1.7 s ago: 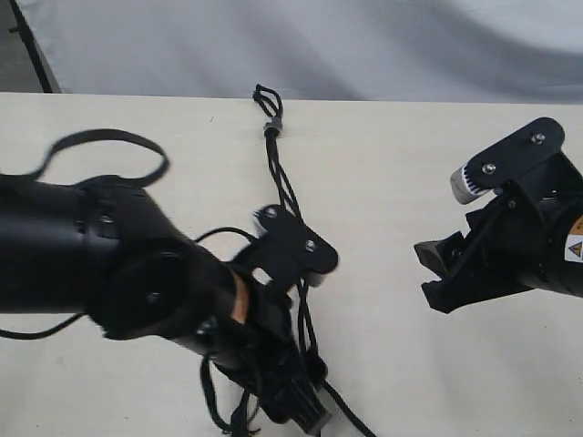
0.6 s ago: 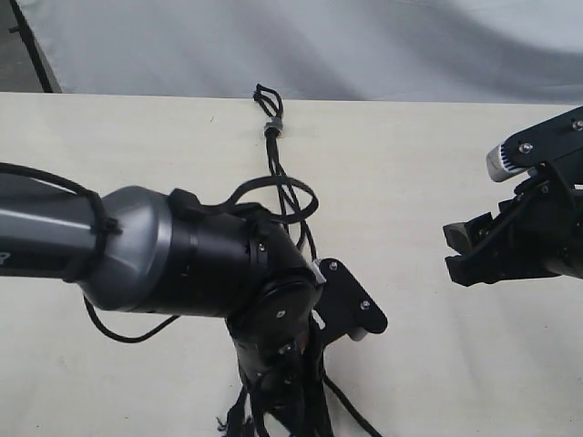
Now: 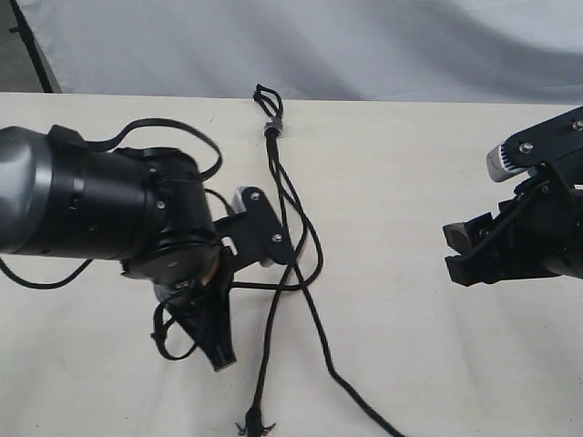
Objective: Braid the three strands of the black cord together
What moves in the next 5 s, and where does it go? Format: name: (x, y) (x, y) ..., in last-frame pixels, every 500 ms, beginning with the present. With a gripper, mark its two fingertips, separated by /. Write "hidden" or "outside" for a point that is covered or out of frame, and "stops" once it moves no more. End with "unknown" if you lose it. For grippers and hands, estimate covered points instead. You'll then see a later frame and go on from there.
black three-strand cord: (280, 266) (263, 270) (256, 271) (256, 273) (256, 275) (256, 275) (256, 276) (256, 276) (256, 273) (256, 261) (257, 255)
robot's left gripper: (215, 291)/(216, 294) (179, 339)/(180, 342) (176, 337)/(187, 355) (179, 392)/(201, 430) (192, 332)/(215, 377) (89, 213)/(133, 245) (13, 242)/(65, 260) (6, 237)/(58, 254) stops
robot's right gripper: (433, 234)/(482, 208) (433, 234)/(482, 208) (433, 234)/(482, 208) (431, 231)/(481, 207) (431, 231)/(481, 207) (374, 258)/(423, 231) (203, 403)/(247, 339) outside/(213, 380) (202, 415)/(235, 367) (223, 348)/(224, 345) (289, 309)/(289, 307)

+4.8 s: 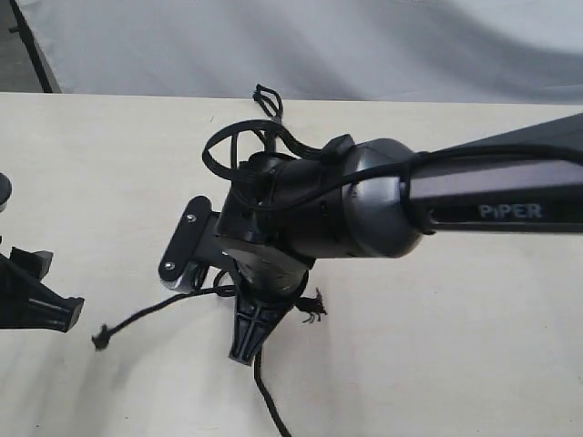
black three-strand cord: (256, 254) (258, 256) (259, 258) (261, 259) (261, 260) (261, 263) (261, 268) (261, 272) stops
robot's left gripper: (6, 238)/(58, 255) (57, 261)/(102, 284) (112, 328)/(147, 357) (141, 334)/(175, 361) (156, 324)/(190, 353) (166, 355)/(184, 373) (147, 408)/(148, 409) (161, 420)/(162, 421) (166, 426)/(167, 427) (143, 400)/outside (163, 332)/(220, 398)
robot's right gripper: (262, 303)/(262, 301) (290, 313)/(290, 311) (289, 313)/(290, 311) (289, 314)/(290, 312) (289, 314)/(289, 312) (288, 315)/(289, 313) (287, 335)/(288, 333) (302, 368)/(303, 366) (302, 368)/(303, 366) (303, 369)/(304, 366) (289, 393)/(322, 298)

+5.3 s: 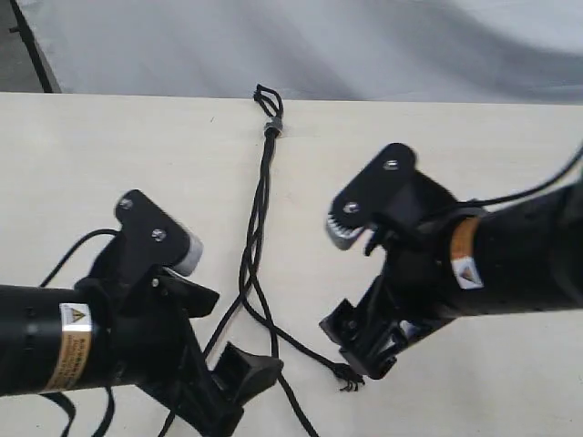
robot's left gripper: (228, 300)/(286, 367) (331, 337)/(374, 424) (227, 291)/(299, 335) (272, 364)/(336, 424) (280, 383)/(318, 421) (288, 410)/(289, 411) (257, 413)/(258, 415) (273, 393)/(275, 396) (279, 366)/(330, 400) (260, 390)/(306, 427) (254, 422)/(256, 425)
robot's right gripper: (320, 337)/(381, 255) (373, 321)/(445, 238) stops

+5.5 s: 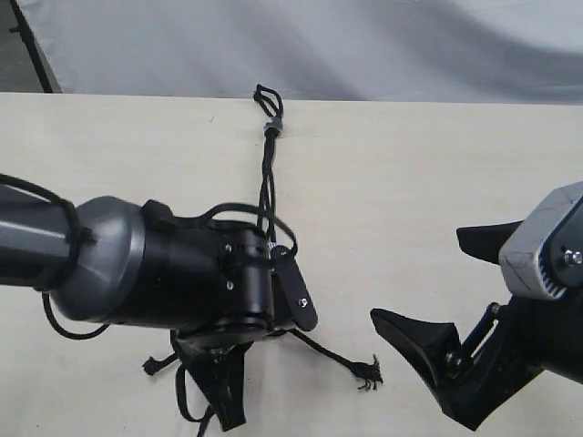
black three-strand cord: (261, 269) (263, 273) (267, 275) (268, 277) (269, 278) (272, 278) (273, 278) (274, 278) (275, 278) (275, 277) (267, 275)
robot's left gripper: (215, 337)/(215, 340) (227, 384)/(227, 386) (282, 412)/(284, 414) (274, 415)/(276, 417) (251, 379)/outside (77, 292)/(139, 337) (85, 294)/(148, 329) (163, 304)/(213, 354) (215, 363)/(253, 435) (227, 398)/outside (174, 398)/(174, 399)
robot's right gripper: (372, 321)/(444, 237) (372, 321)/(444, 237) (372, 321)/(444, 237) (372, 321)/(444, 237) (372, 322)/(444, 236) (294, 367)/(362, 281) outside/(285, 344) (283, 400)/(331, 307) (323, 318)/(385, 241) (336, 337)/(395, 258) (336, 338)/(396, 259)

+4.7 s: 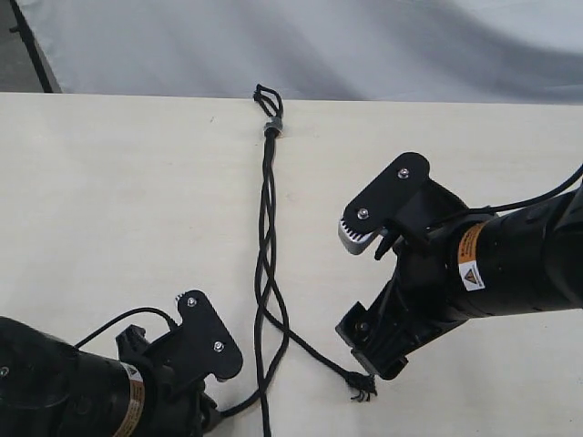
black three-strand cord: (275, 276) (262, 275) (261, 275) (261, 276) (261, 276) (261, 276) (261, 276) (261, 275) (261, 272) (263, 266) (267, 257)
robot's left gripper: (218, 409)/(224, 421) (178, 399)/(178, 400) (169, 380)/(194, 420) (130, 335)/(187, 410) (93, 287)/(94, 288) (95, 294)/(95, 295) stops
robot's right gripper: (336, 337)/(395, 258) (336, 337)/(396, 259) (341, 342)/(400, 263) (329, 335)/(391, 258) outside/(292, 370) outside/(242, 394) outside/(247, 397) outside/(246, 405) outside (259, 346)/(260, 345) (284, 360)/(284, 358)

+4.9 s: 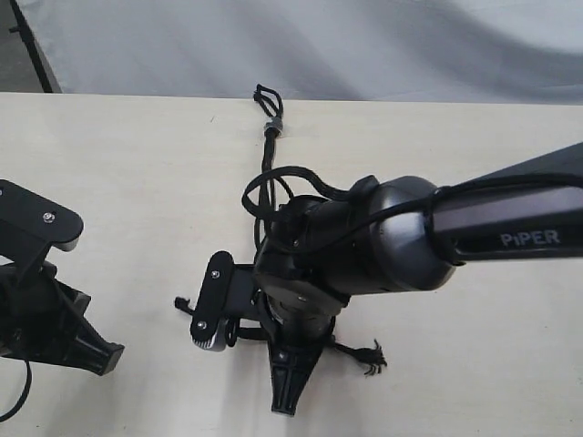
black three-strand cord: (266, 255) (269, 264) (269, 264) (269, 265) (269, 266) (269, 266) (269, 266) (273, 267) (273, 269) stops
robot's left gripper: (93, 296)/(94, 296) (97, 295)/(97, 295) (105, 311)/(105, 311) (107, 312)/(107, 313) (177, 335)/(178, 336) (193, 307)/(211, 324) (189, 317)/(233, 362) (208, 354)/(210, 356) (216, 392)/(217, 394) (211, 394)/(213, 396) (211, 419)/(213, 421)
robot's right gripper: (283, 349)/(283, 348) (275, 397)/(275, 395) (270, 396)/(270, 395) (264, 431)/(278, 322) (335, 345)/(384, 251) stops

